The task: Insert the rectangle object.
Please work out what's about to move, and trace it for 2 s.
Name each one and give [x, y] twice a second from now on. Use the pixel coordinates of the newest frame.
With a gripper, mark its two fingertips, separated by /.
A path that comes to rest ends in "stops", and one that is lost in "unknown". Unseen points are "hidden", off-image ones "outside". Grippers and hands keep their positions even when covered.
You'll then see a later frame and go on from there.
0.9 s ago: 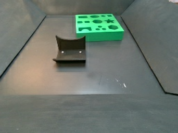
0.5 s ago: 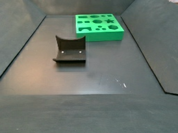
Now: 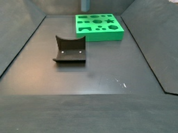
blue rectangular block: [85, 1] [86, 7] [86, 7] [84, 8] [82, 13]
robot gripper: outside [87, 6]/[82, 5] [86, 7]/[84, 5] [83, 7]/[83, 5] [79, 12]/[80, 10]

